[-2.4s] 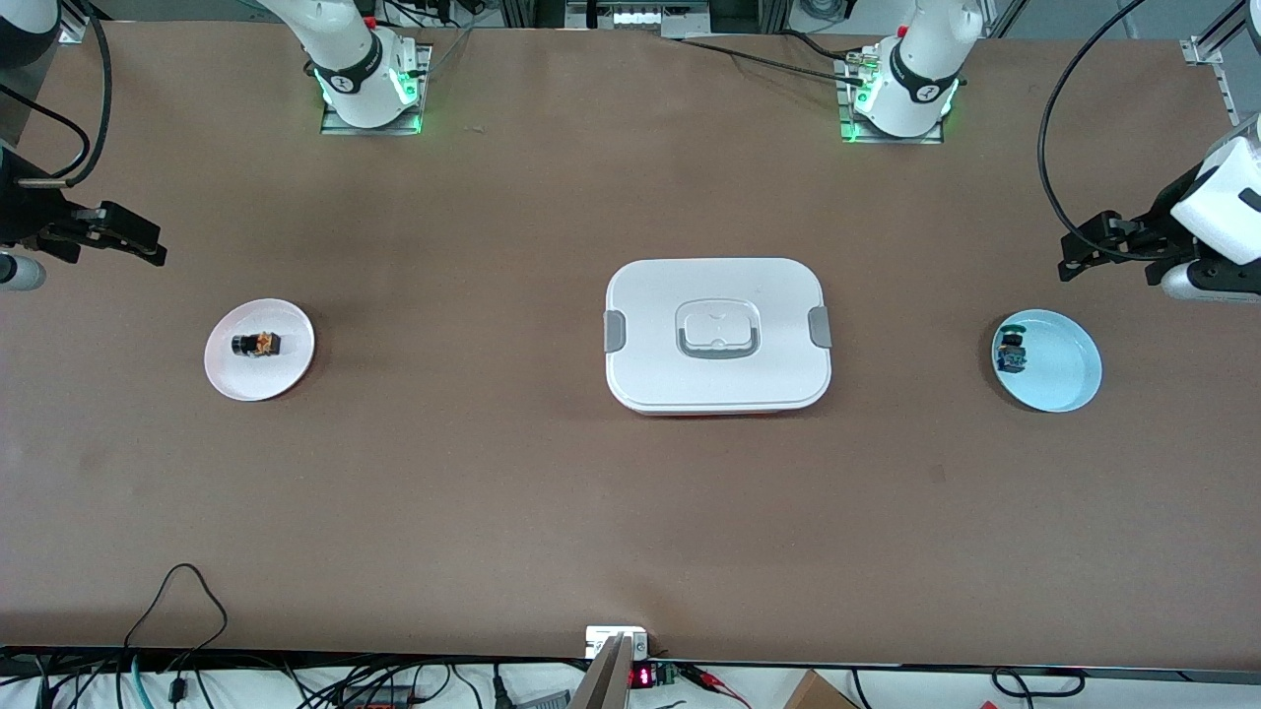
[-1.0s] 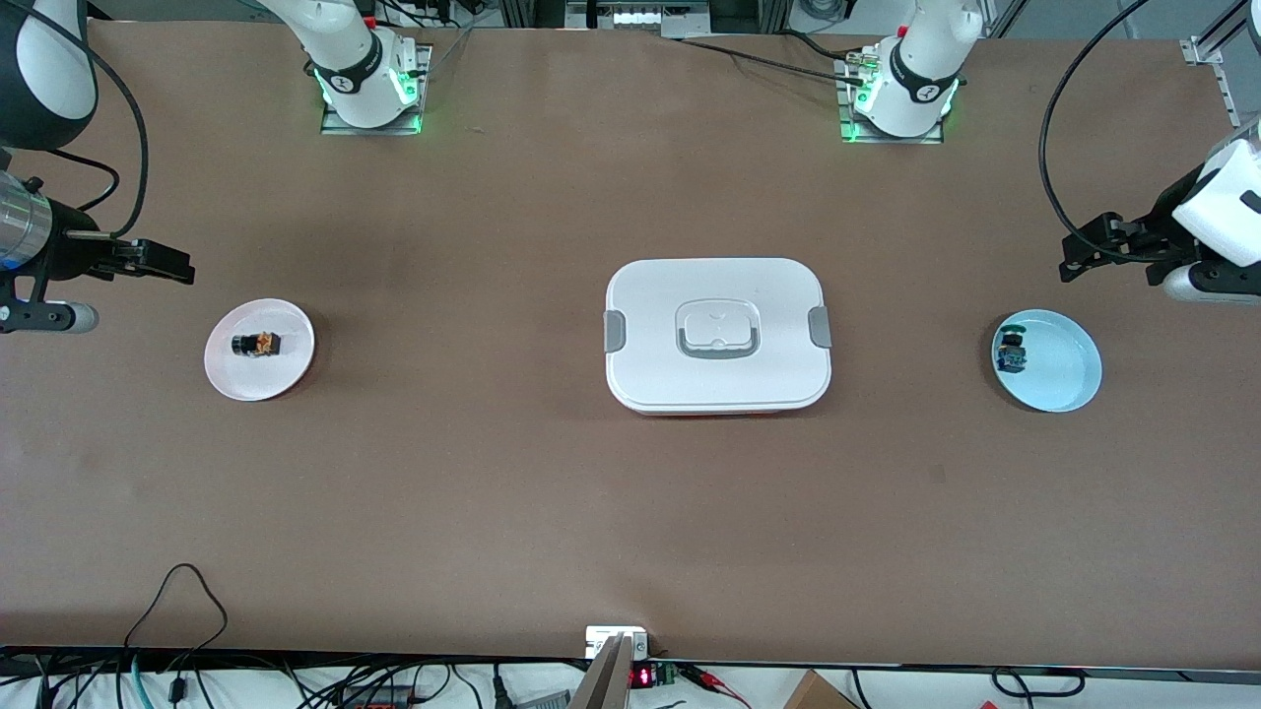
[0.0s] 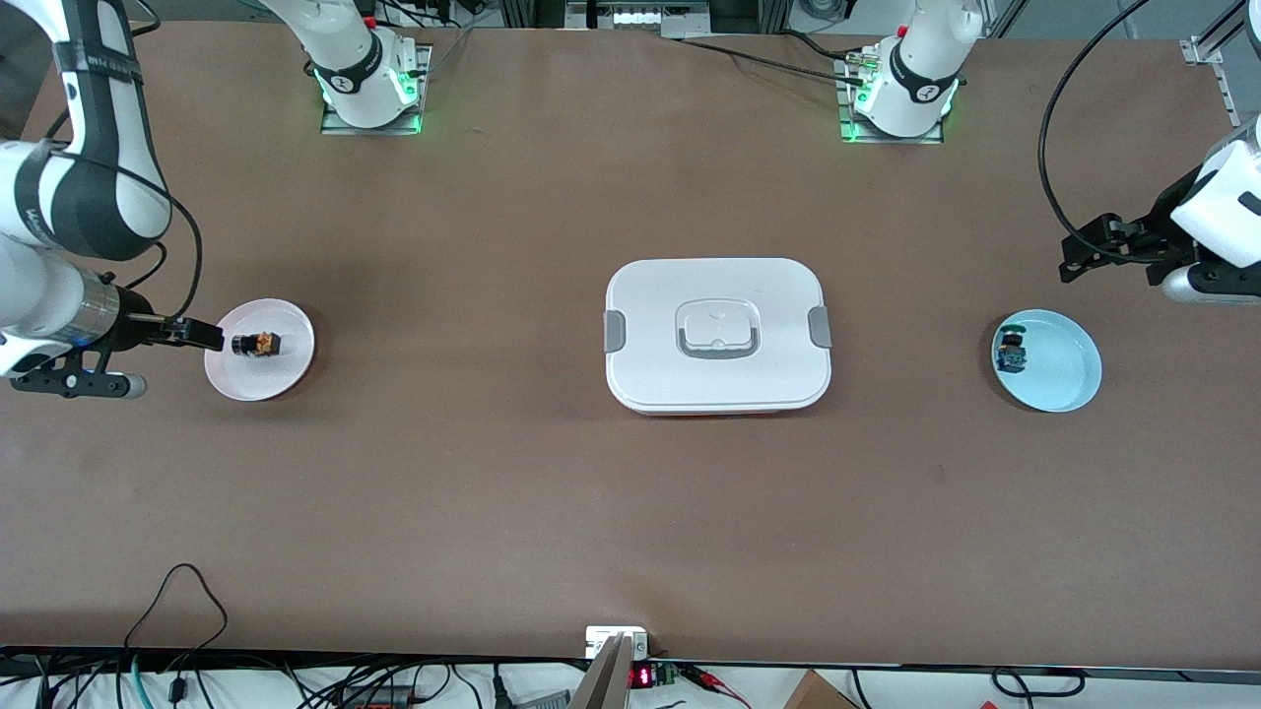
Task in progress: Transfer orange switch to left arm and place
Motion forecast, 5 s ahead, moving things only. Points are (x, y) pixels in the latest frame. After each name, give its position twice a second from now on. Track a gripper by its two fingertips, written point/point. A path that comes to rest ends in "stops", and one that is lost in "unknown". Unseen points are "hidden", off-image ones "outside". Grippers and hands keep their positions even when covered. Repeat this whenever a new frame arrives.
robot's right gripper: (153, 338)/(216, 344) (187, 342)/(244, 344) (205, 346)/(259, 342) (220, 348)/(273, 340) (224, 347)/(275, 337) (225, 348)/(275, 337) (227, 347)/(277, 338) (229, 347)/(278, 338) (239, 343)/(277, 337) (237, 342)/(276, 333) (226, 350)/(270, 336)

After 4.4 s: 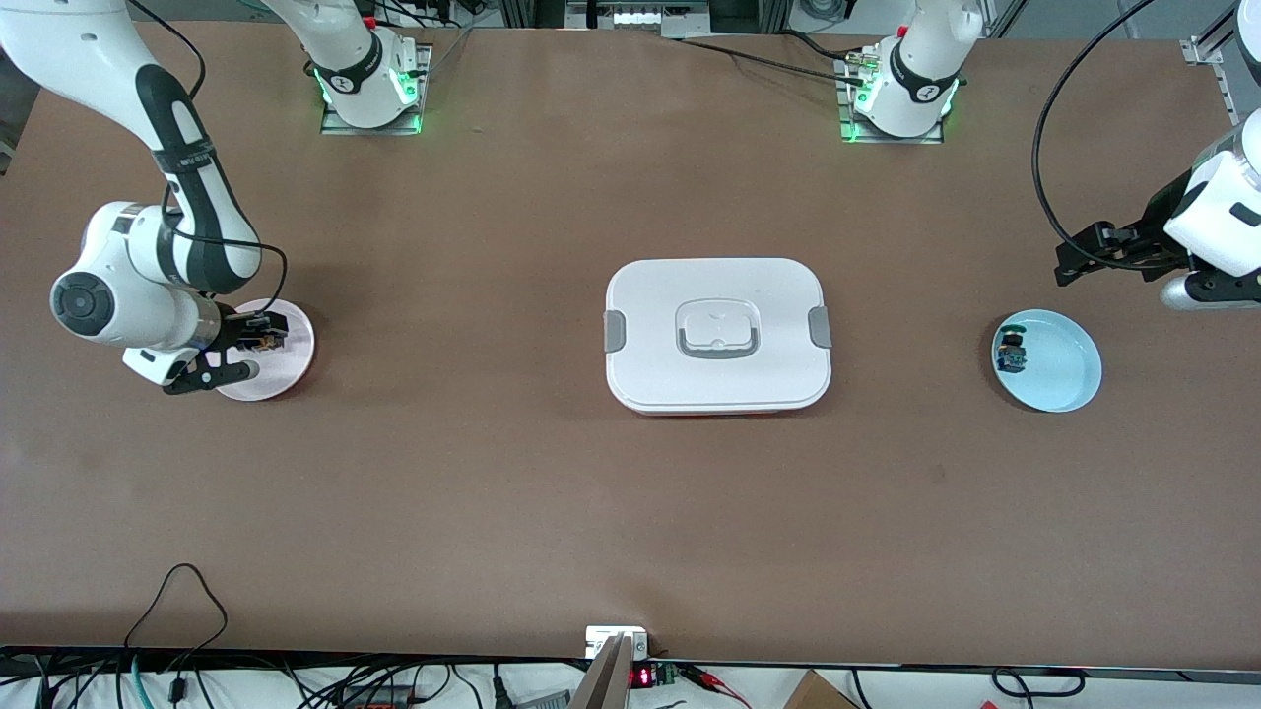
orange and black switch: (258, 339) (254, 335) (370, 311) (476, 267) (572, 245) (665, 227) (725, 216) (749, 218) stops
robot's left gripper: (1061, 278)/(1140, 275) (1062, 278)/(1140, 275) (1062, 278)/(1140, 275) (1062, 278)/(1141, 275) (1047, 282)/(1125, 280) (989, 309)/(1057, 310) (946, 284)/(968, 283) (899, 246)/(891, 249) (807, 141)/(816, 164) (762, 168)/(773, 184) (749, 190)/(755, 196)
robot's right gripper: (240, 341)/(279, 332) (221, 350)/(265, 337) (331, 341)/(373, 316) (462, 288)/(494, 247) (565, 276)/(584, 223) (679, 252)/(692, 195) (729, 251)/(738, 191) (761, 248)/(768, 187) stops

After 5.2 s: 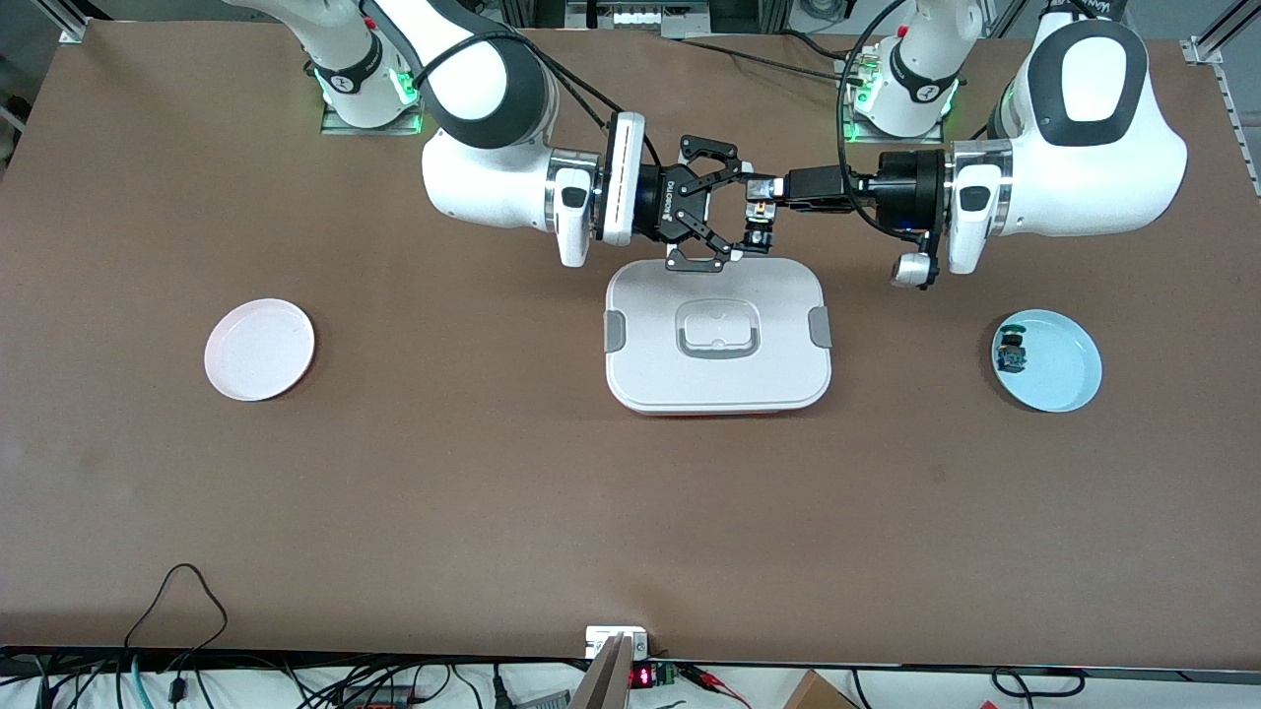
orange and black switch: (759, 217) (814, 231) (892, 251) (1020, 294) (1103, 338) (1076, 355) (1062, 356) stops
robot's left gripper: (749, 190)/(755, 196) (752, 191)/(757, 197) (828, 207)/(833, 215) (1026, 270)/(1042, 276) (1092, 328)/(1112, 330) (1064, 343)/(1086, 343) (1049, 345)/(1074, 344) (1085, 371)/(1138, 367) (1138, 370)/(1206, 370) (1124, 335)/(1200, 343) (1083, 286)/(1166, 294)
robot's right gripper: (768, 247)/(776, 185) (766, 250)/(774, 179) (758, 255)/(769, 173) (697, 277)/(709, 192) (611, 288)/(607, 207) (525, 282)/(515, 208) (445, 274)/(455, 219) (307, 266)/(352, 235) (204, 225)/(274, 232) (108, 274)/(185, 279) (106, 274)/(181, 281)

